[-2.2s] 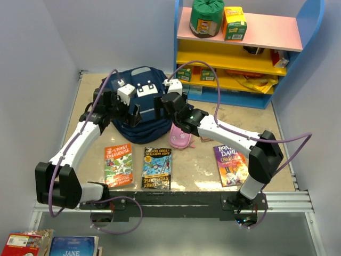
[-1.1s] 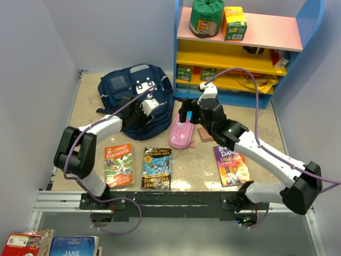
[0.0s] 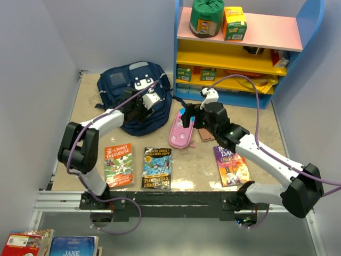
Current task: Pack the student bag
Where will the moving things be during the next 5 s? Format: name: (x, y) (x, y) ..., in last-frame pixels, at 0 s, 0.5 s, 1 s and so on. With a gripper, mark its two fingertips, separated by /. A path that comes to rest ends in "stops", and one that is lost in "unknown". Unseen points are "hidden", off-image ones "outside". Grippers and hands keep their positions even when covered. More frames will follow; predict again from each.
navy blue backpack: (135, 98) (135, 97) (134, 97) (133, 111) (132, 126) (131, 135) stops
robot's left gripper: (138, 107)/(145, 116) (143, 113)/(143, 113) (140, 103)/(140, 103) (133, 91)/(133, 91) (130, 136)/(130, 136) (126, 144)/(126, 144) stops
robot's right gripper: (182, 117)/(198, 115) (181, 119)/(197, 117) (181, 120)/(195, 118) (180, 120)/(194, 118) (178, 121)/(193, 116) (166, 132)/(175, 120) (158, 142)/(162, 129) (156, 138)/(159, 128) (156, 140)/(157, 134) (155, 140)/(155, 140) (156, 140)/(156, 140)

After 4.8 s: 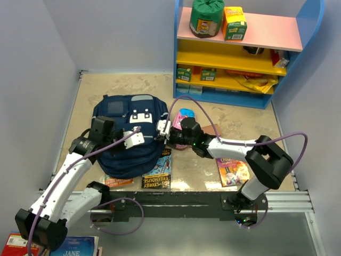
robot's left gripper: (124, 144)/(124, 144) (128, 145)/(128, 145) (131, 144)/(131, 144) (131, 143)/(131, 143) (131, 143)/(131, 143) (132, 143)/(132, 143) stops
robot's right gripper: (156, 140)/(156, 139) (157, 147)/(157, 146) (154, 147)/(154, 147) (157, 144)/(164, 137) (159, 147)/(164, 141) (161, 146)/(161, 146) (160, 146)/(164, 142) (160, 146)/(164, 142) (159, 145)/(159, 145) (159, 142)/(166, 135) (158, 146)/(165, 139)

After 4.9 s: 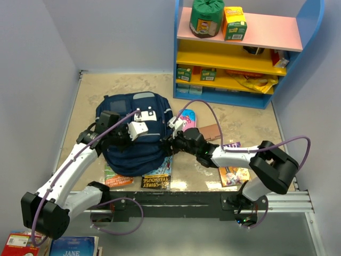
robot's left gripper: (134, 143)/(134, 143) (134, 143)/(134, 143) (135, 144)/(135, 144) (135, 144)/(135, 144) (140, 144)/(141, 148) (106, 117)/(116, 126) (102, 142)/(108, 152) (106, 142)/(111, 152) (110, 141)/(114, 149) (109, 140)/(113, 148) (106, 129)/(112, 139)
robot's right gripper: (159, 146)/(166, 139) (157, 147)/(160, 143) (160, 146)/(160, 146) (157, 148)/(157, 148) (151, 153)/(151, 153) (150, 155)/(150, 155) (150, 154)/(150, 154) (145, 156)/(145, 156) (129, 158)/(129, 158) (118, 158)/(118, 158) (124, 152)/(133, 144)

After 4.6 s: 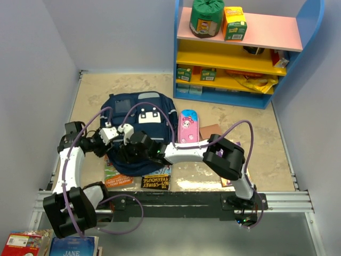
navy blue backpack: (139, 132) (139, 131) (140, 130) (141, 129) (140, 126) (140, 123) (140, 122) stops
robot's left gripper: (109, 140)/(113, 148) (105, 125)/(111, 136) (139, 127)/(142, 141) (143, 131)/(144, 146) (143, 129)/(144, 142) (143, 131)/(144, 133) (142, 125)/(145, 136) (141, 126)/(144, 139) (143, 127)/(143, 127) stops
robot's right gripper: (116, 159)/(119, 156) (132, 144)/(141, 136) (197, 115)/(211, 118) (208, 122)/(222, 128) (216, 125)/(229, 132) (214, 131)/(223, 136) (219, 133)/(219, 133) (222, 129)/(222, 129) (224, 121)/(224, 121) (214, 125)/(227, 134) (215, 128)/(228, 138)

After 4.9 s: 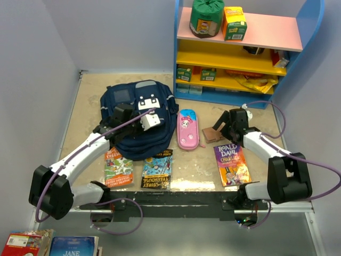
brown leather wallet: (214, 133) (213, 132) (211, 131) (210, 128) (205, 124) (169, 125) (162, 128) (162, 133) (175, 149) (185, 162) (186, 164)
robot's left gripper: (143, 126)/(143, 127) (143, 128)/(143, 128) (143, 127)/(143, 127) (143, 128)/(143, 128) (143, 127)/(143, 127) (144, 124)/(144, 124) (147, 118)/(147, 119) stops
robot's right gripper: (215, 127)/(228, 137) (215, 125)/(227, 135) (220, 132)/(223, 134) (221, 128)/(221, 128) (213, 116)/(213, 116) (175, 116)/(175, 116) (164, 118)/(164, 118) (173, 124)/(173, 124) (171, 126)/(171, 126) (163, 116)/(167, 123) (183, 138)/(198, 142)

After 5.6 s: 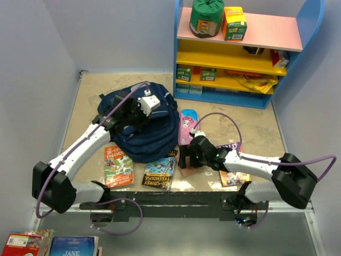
brown leather wallet: (186, 164) (186, 164) (184, 162) (171, 143) (163, 130) (158, 133) stops
robot's right gripper: (179, 164)/(195, 161) (174, 163)/(190, 159) (180, 159)/(187, 158) (164, 138)/(173, 137) (157, 126)/(165, 126) (149, 125)/(162, 127) (164, 126)/(170, 126) (168, 148)/(168, 148) (160, 144)/(160, 144) (157, 140)/(157, 140) (157, 135)/(157, 135)

